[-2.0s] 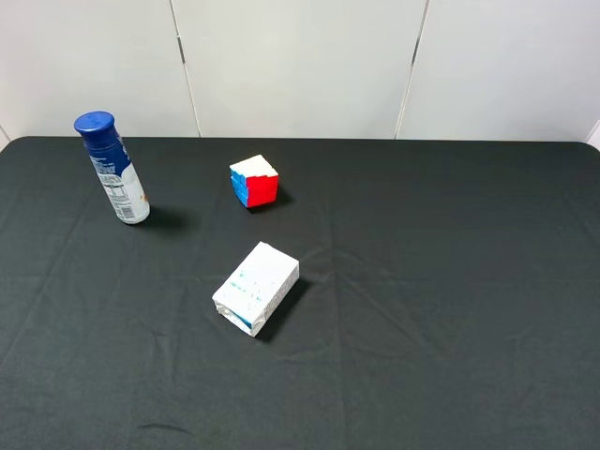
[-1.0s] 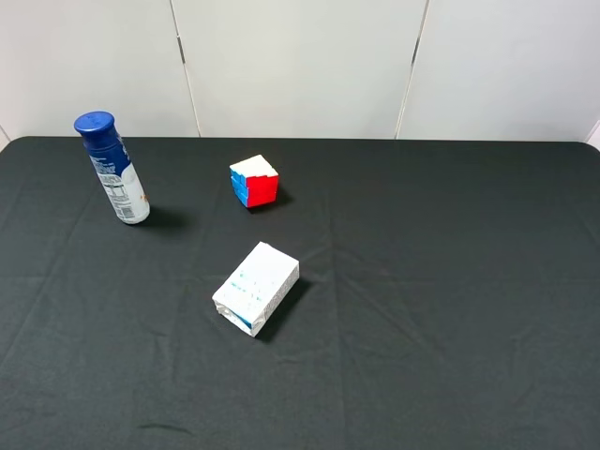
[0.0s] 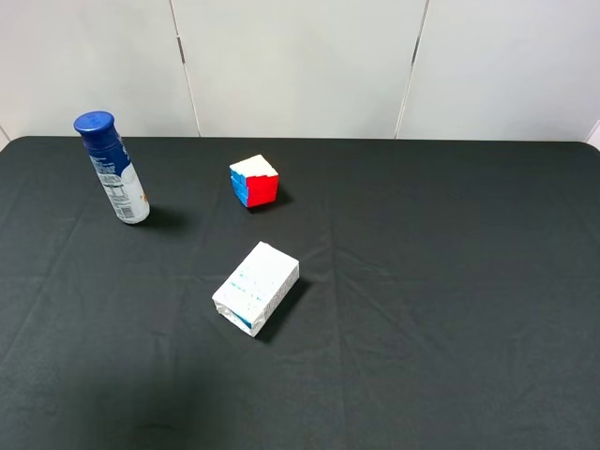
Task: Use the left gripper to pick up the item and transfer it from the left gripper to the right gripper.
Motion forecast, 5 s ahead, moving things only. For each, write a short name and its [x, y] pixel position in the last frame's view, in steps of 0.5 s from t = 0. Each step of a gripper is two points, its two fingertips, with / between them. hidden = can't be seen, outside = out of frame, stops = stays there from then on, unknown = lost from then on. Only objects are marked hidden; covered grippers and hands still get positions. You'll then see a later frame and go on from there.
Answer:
blue and white bottle: [113, 169] [113, 169] [113, 169] [113, 169] [113, 160] [113, 133] [166, 84] [312, 114] [412, 128] [419, 137] [413, 139]
left gripper: outside [0, 101]/[75, 103] [47, 138]/[125, 143] [78, 163]/[142, 167] [91, 157]/[127, 157] [90, 127]/[129, 124] [145, 83]/[178, 70] [286, 101]/[325, 99] [379, 114]/[423, 102] [386, 124]/[429, 113] [383, 130]/[424, 120]
right gripper: outside outside outside outside outside outside outside outside outside [442, 197]/[507, 127] [387, 176]/[427, 136]

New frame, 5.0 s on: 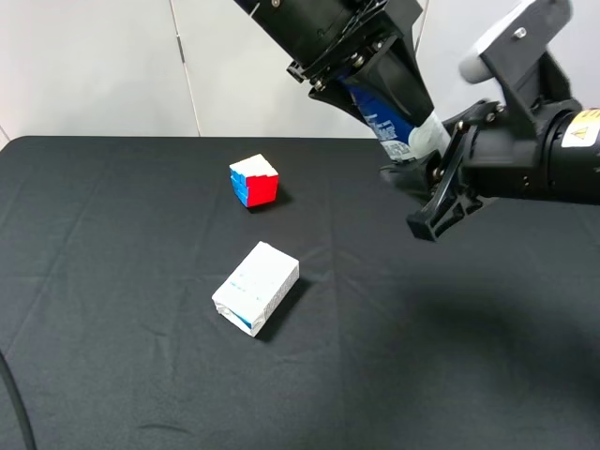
blue and white bottle: [412, 140] [410, 134] [409, 133] [409, 133] [411, 132] [411, 132] [428, 137] [470, 157] [451, 199] [434, 229] [432, 231]
left gripper: [382, 130]/[424, 121] [362, 110]/[442, 99] [221, 45]/[295, 46] outside outside outside outside outside outside outside outside
right gripper: [382, 174]/[420, 137] [380, 179]/[419, 141] [380, 179]/[419, 141] [380, 179]/[419, 141] [380, 177]/[419, 142] [380, 177]/[419, 143] [393, 179]/[433, 148] [435, 191]/[475, 163] [427, 226]/[466, 204] [416, 255]/[453, 235] [414, 243]/[458, 226]

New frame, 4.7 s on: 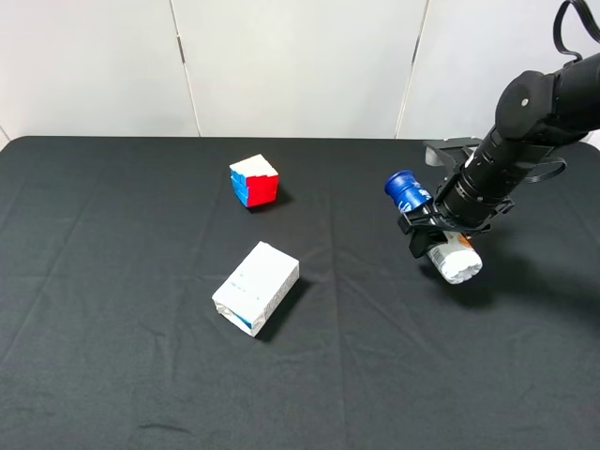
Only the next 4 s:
blue and white bottle: [433, 227] [431, 233] [429, 239] stops
right gripper: [414, 253]/[452, 233] [414, 238]/[461, 222] [414, 222]/[470, 211] [439, 204]/[505, 192] outside outside outside outside outside

